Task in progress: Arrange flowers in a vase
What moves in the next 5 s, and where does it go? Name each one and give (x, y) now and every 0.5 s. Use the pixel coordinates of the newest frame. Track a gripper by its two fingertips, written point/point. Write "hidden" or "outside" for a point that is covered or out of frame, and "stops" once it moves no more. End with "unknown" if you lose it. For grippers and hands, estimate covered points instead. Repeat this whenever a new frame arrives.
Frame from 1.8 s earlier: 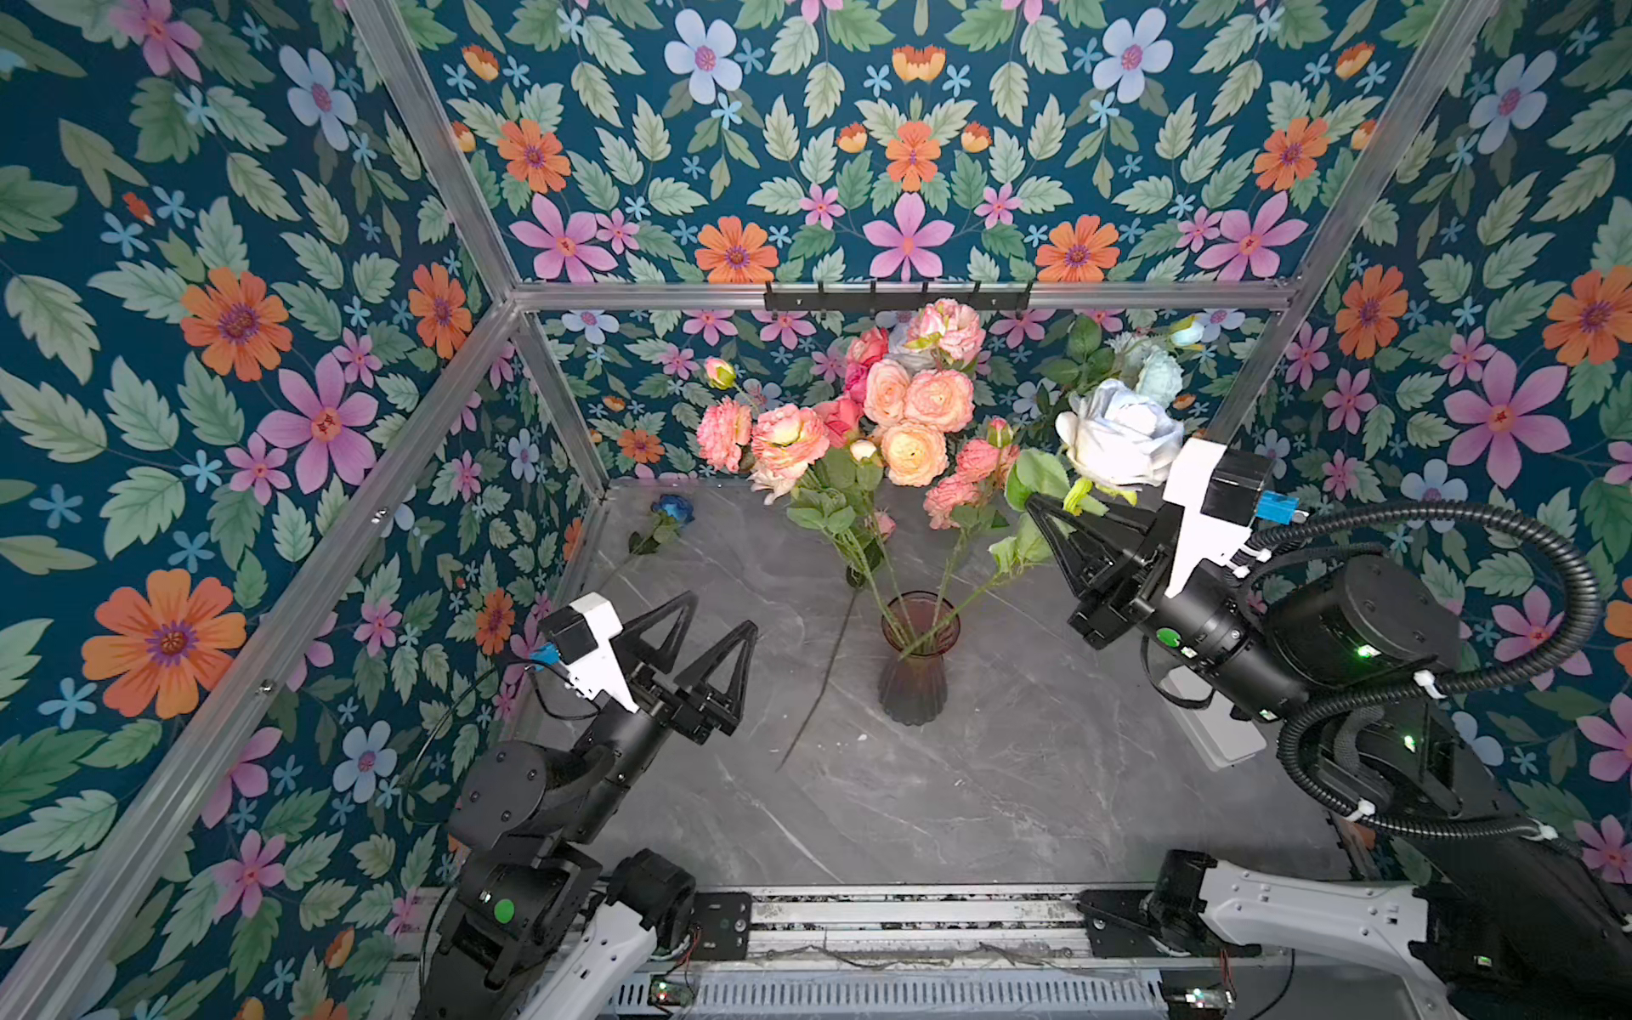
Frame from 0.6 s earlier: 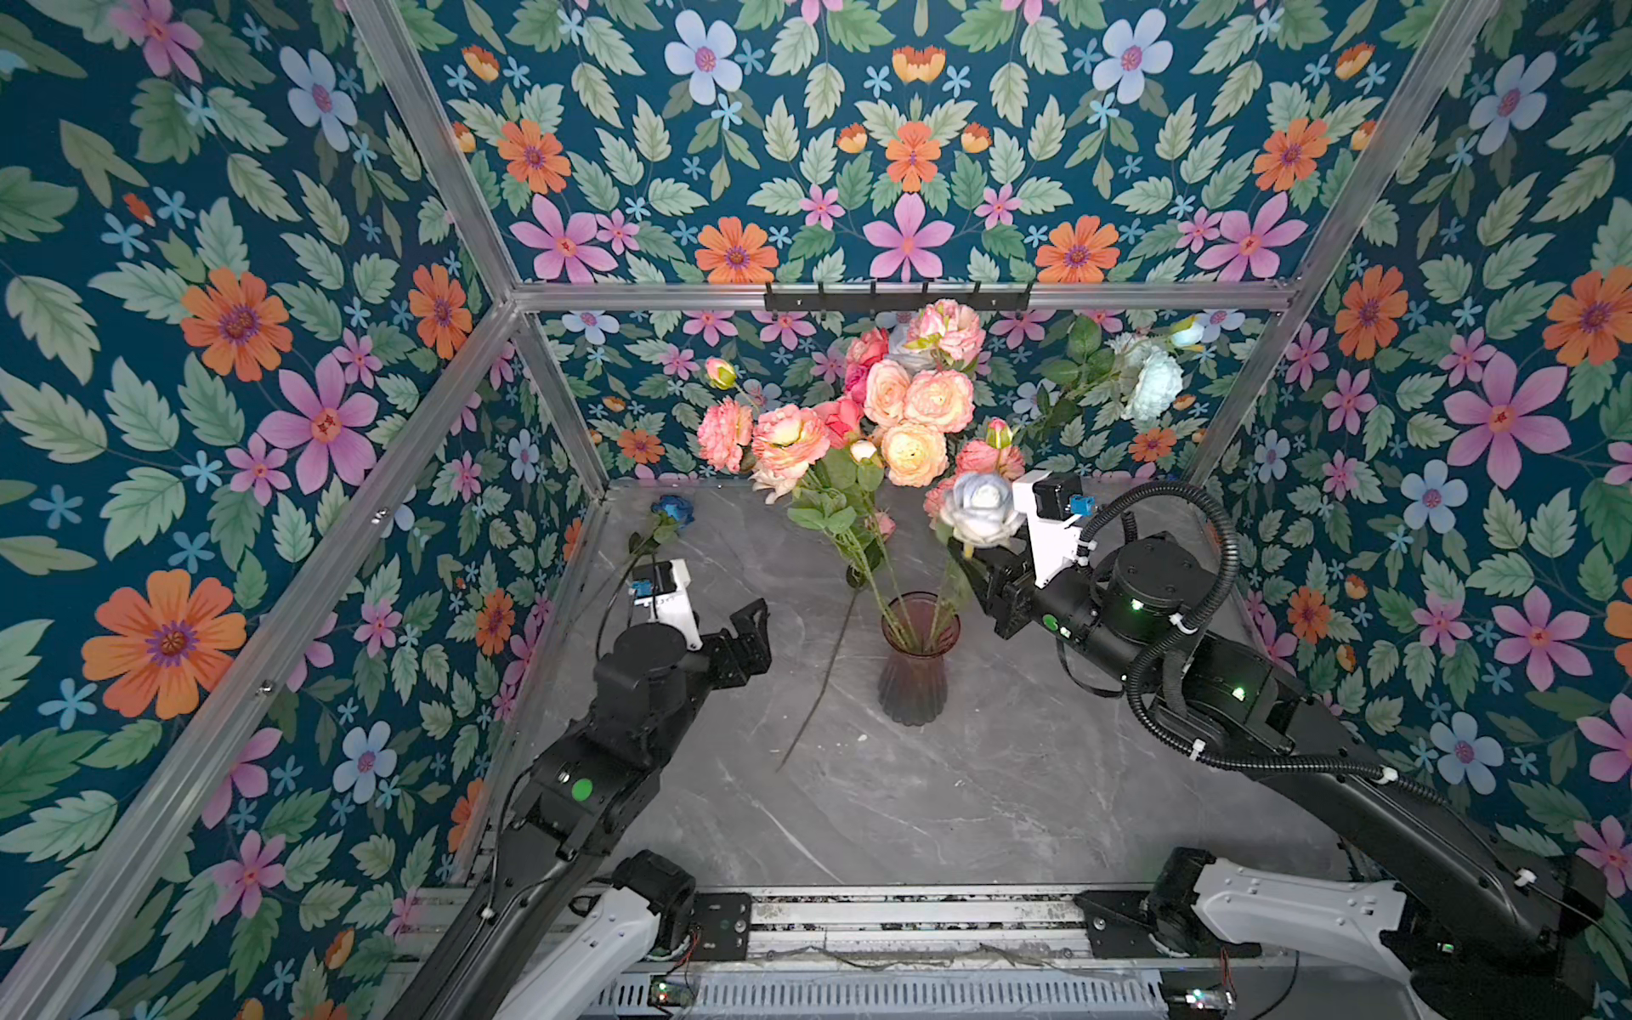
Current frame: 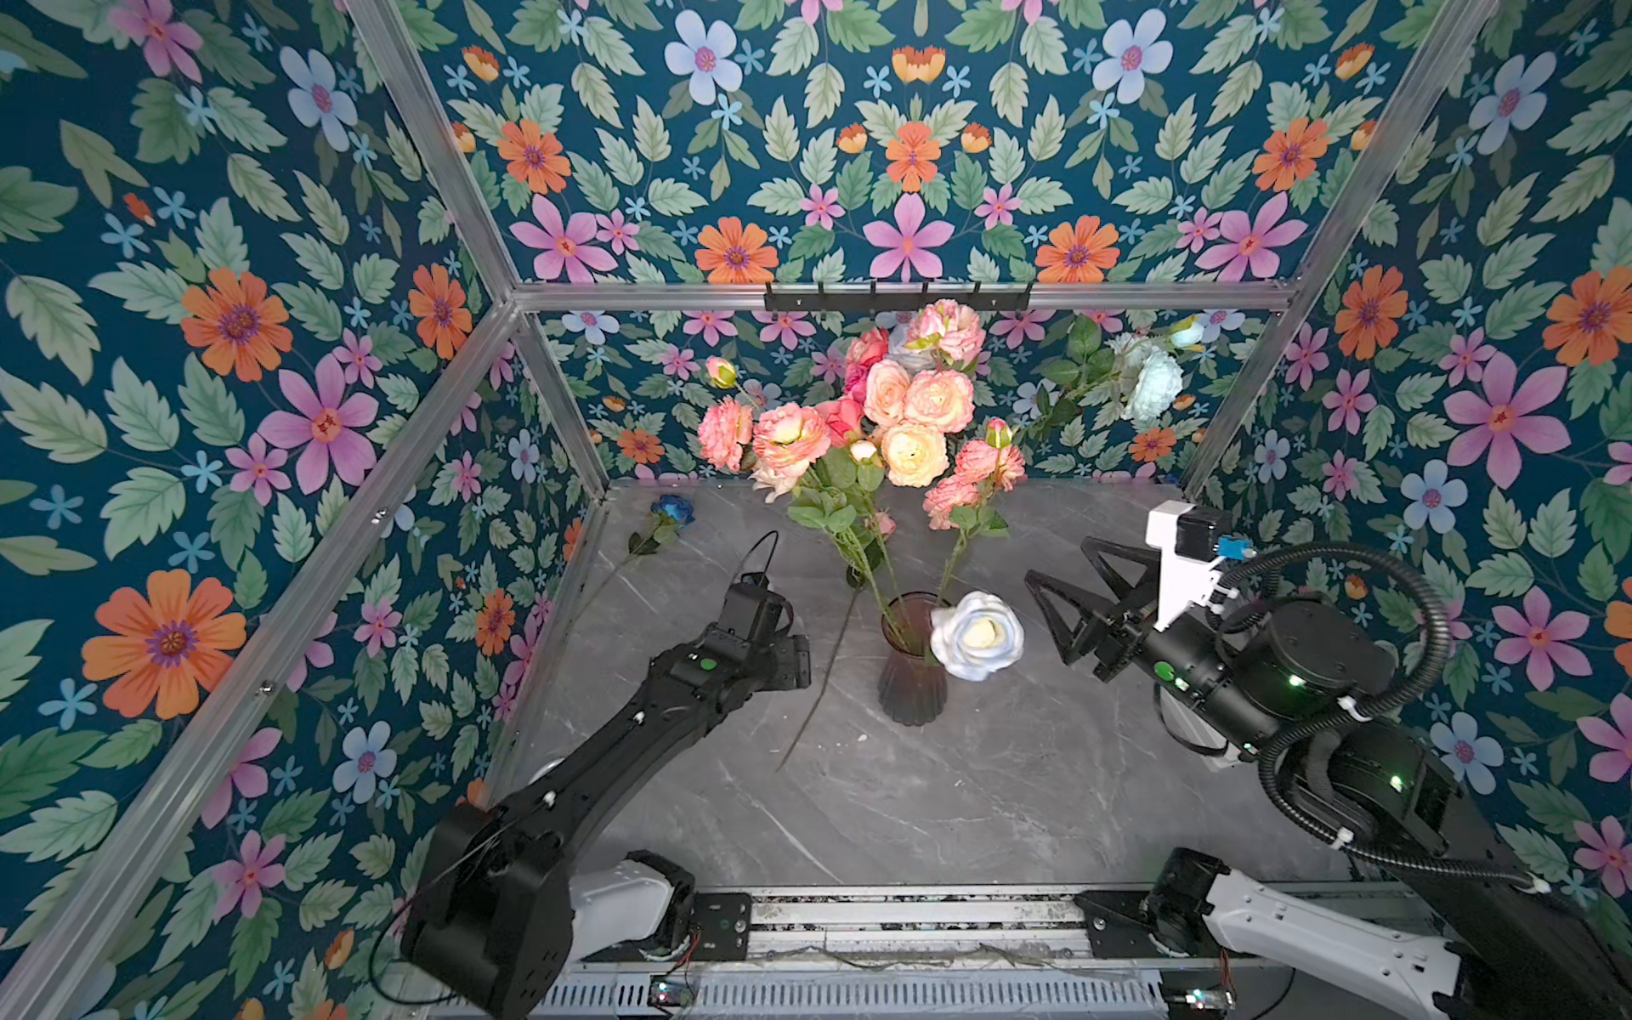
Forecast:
pink rose: (844, 620) (811, 617) (778, 614) (713, 576) (596, 413) (796, 313) (918, 333) (1020, 382) (1142, 372) (1056, 431) (1023, 486)
robot's left gripper: (751, 658)/(805, 656) (786, 685)/(837, 687) (803, 669)/(804, 669) (747, 652)/(749, 652) (628, 582)/(630, 581) (764, 544)/(766, 545) (840, 600)/(841, 602) (821, 569)/(848, 617) (715, 566)/(777, 602) (696, 583)/(763, 603) (692, 584)/(762, 599)
robot's right gripper: (1032, 569)/(1082, 539) (1096, 585)/(1147, 556) (1105, 591)/(1157, 563) (1095, 591)/(1146, 562) (1066, 583)/(1115, 551) (953, 537)/(989, 490) (859, 535)/(883, 481) (916, 500)/(917, 498) (1021, 443)/(1022, 443) (976, 485)/(977, 485) (950, 544)/(984, 522)

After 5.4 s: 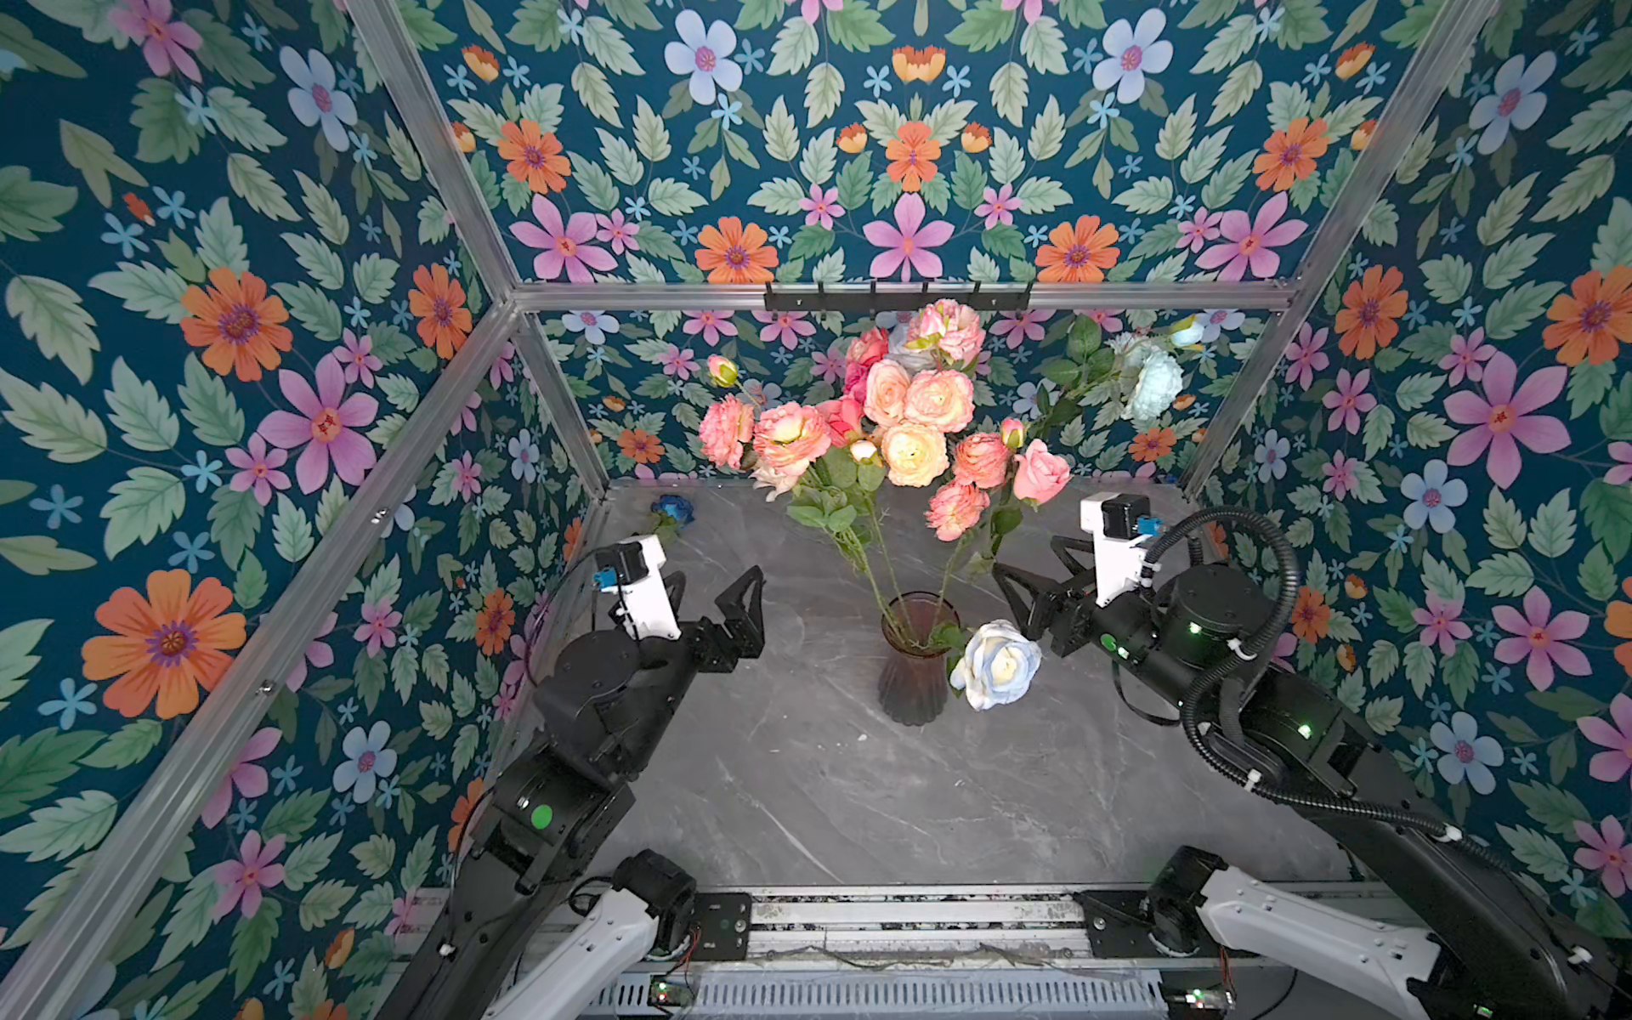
robot's left gripper: (690, 575)/(763, 572) (635, 586)/(693, 554) (614, 545)/(673, 530) (585, 569)/(642, 566) (582, 561)/(626, 556) (624, 564)/(626, 563) (615, 531)/(621, 529) (600, 526)/(644, 515) (597, 542)/(637, 543) (607, 534)/(624, 536) (635, 505)/(636, 505)
robot's right gripper: (998, 563)/(1050, 538) (1091, 571)/(1149, 551) (1113, 590)/(1165, 564) (1108, 595)/(1160, 569) (1105, 591)/(1157, 566) (1103, 589)/(1156, 564) (1104, 589)/(1157, 563) (1106, 586)/(1160, 562) (1097, 582)/(1153, 559) (1082, 579)/(1139, 557) (1081, 579)/(1137, 558)

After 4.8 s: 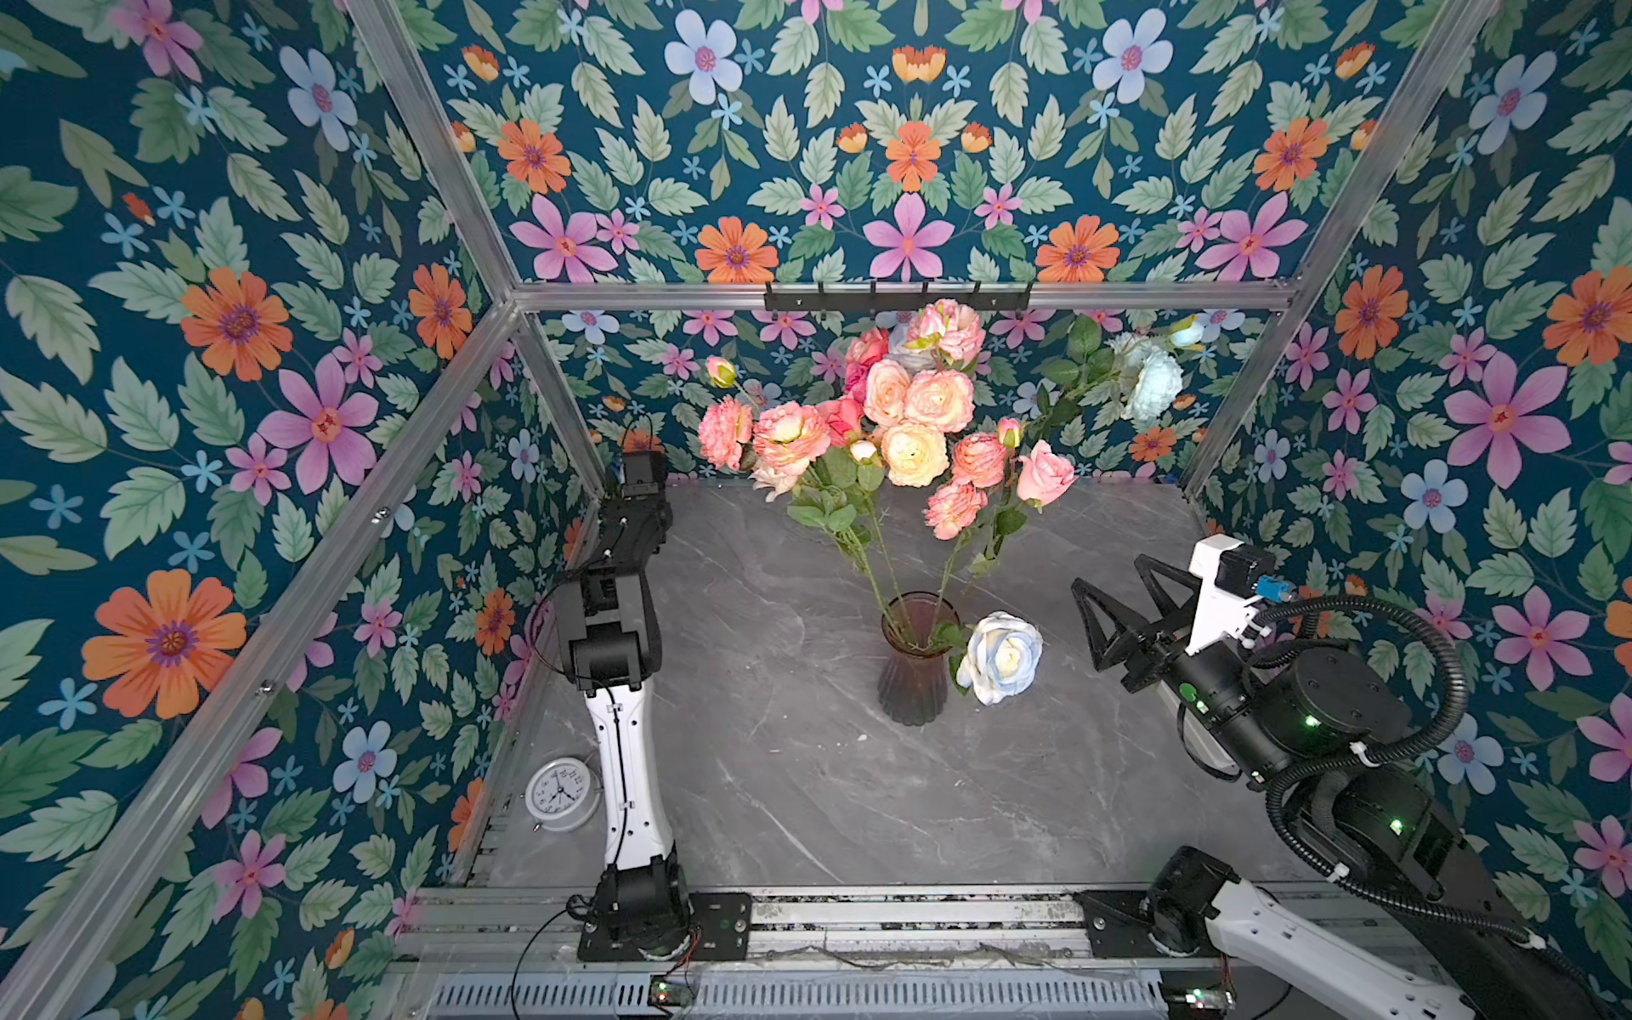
blue rose: hidden hidden (714, 602) (714, 602) (701, 606) (642, 546) (577, 473) (564, 426) (645, 388) (775, 365) (874, 373)
robot's left gripper: (618, 522)/(620, 522) (669, 534)/(685, 532) (683, 575)/(727, 565) (707, 607)/(736, 607) (697, 616)/(698, 616) (684, 592)/(685, 592) (642, 558)/(644, 557) (646, 544)/(648, 543) (705, 471)/(707, 472) (825, 433)/(827, 433) (883, 428)/(885, 429)
robot's right gripper: (1077, 578)/(1133, 556) (1087, 579)/(1144, 557) (1101, 583)/(1157, 560) (1126, 590)/(1180, 566) (1134, 593)/(1188, 569) (1140, 596)/(1193, 570) (1151, 587)/(1201, 560) (1146, 565)/(1196, 540) (1147, 550)/(1197, 527) (1142, 546)/(1192, 523) (1168, 562)/(1217, 536)

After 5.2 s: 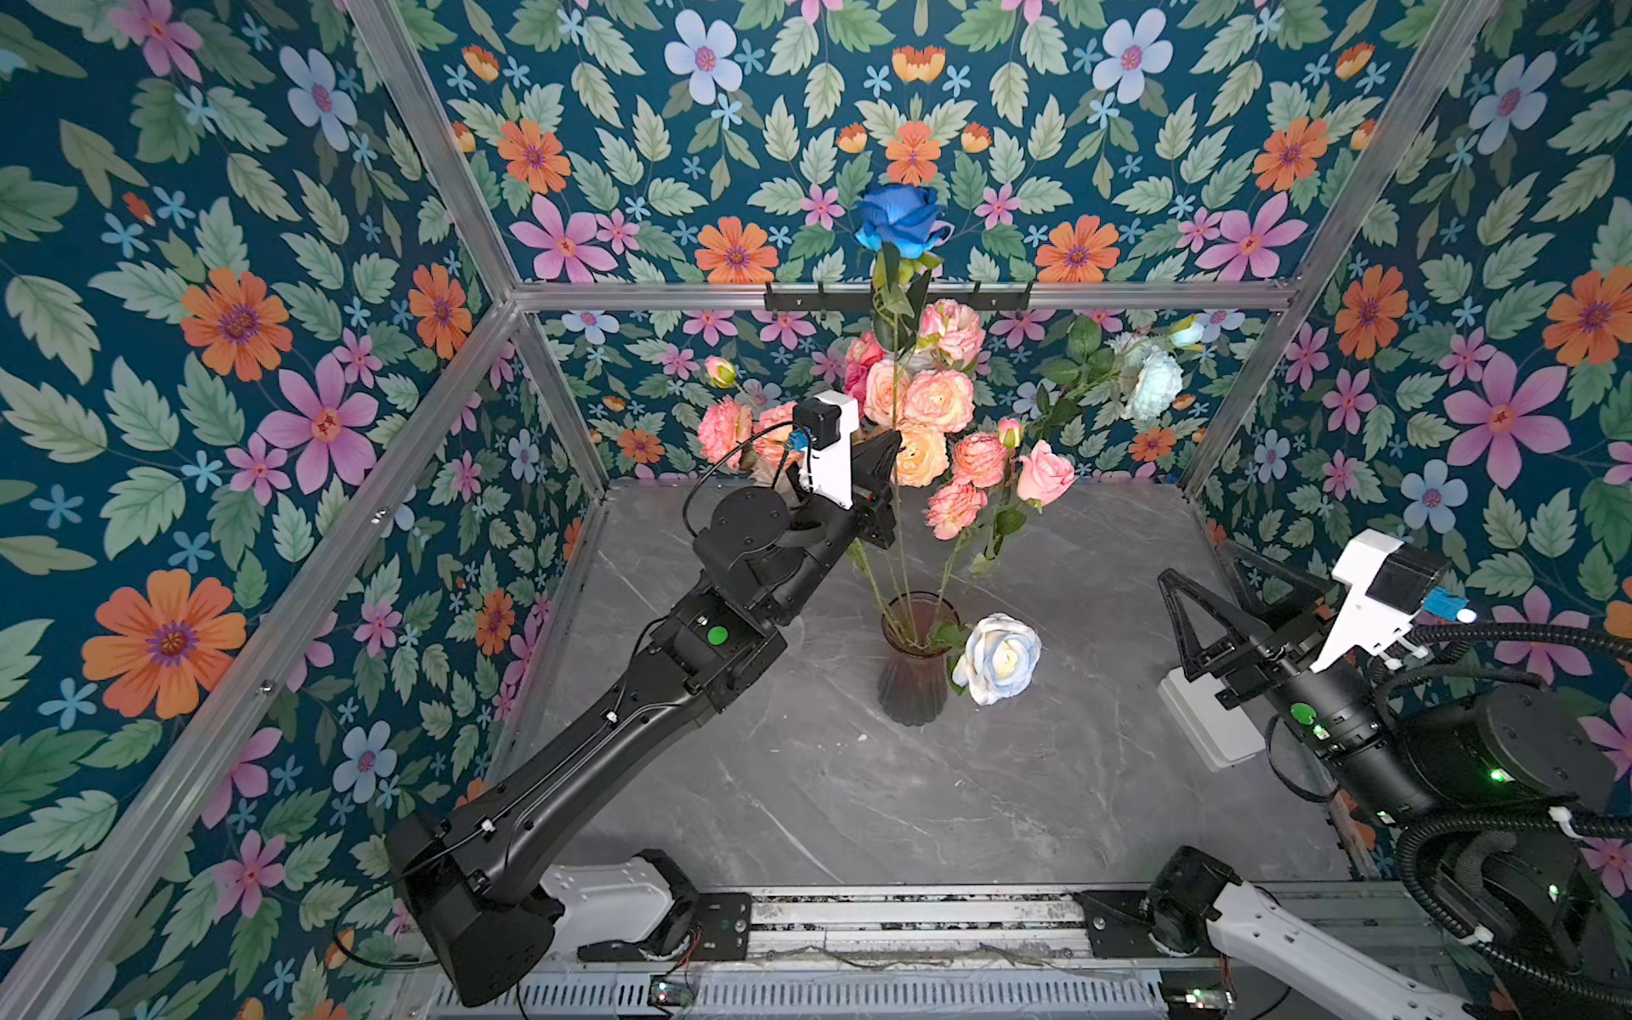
blue rose: (898, 382) (946, 472) (997, 510) stops
robot's left gripper: (895, 433)/(897, 434) (921, 492)/(927, 496) (841, 510)/(913, 535) (611, 539)/(705, 515) (550, 533)/(629, 491) (579, 627)/(641, 599) (619, 629)/(681, 610) stops
robot's right gripper: (1168, 566)/(1219, 539) (1161, 570)/(1212, 543) (1146, 573)/(1203, 545) (1119, 568)/(1190, 552) (1113, 565)/(1184, 553) (1090, 565)/(1167, 549) (1096, 522)/(1179, 517) (1154, 546)/(1225, 559) (1124, 598)/(1186, 609) (1094, 621)/(1151, 630) (1084, 620)/(1142, 625)

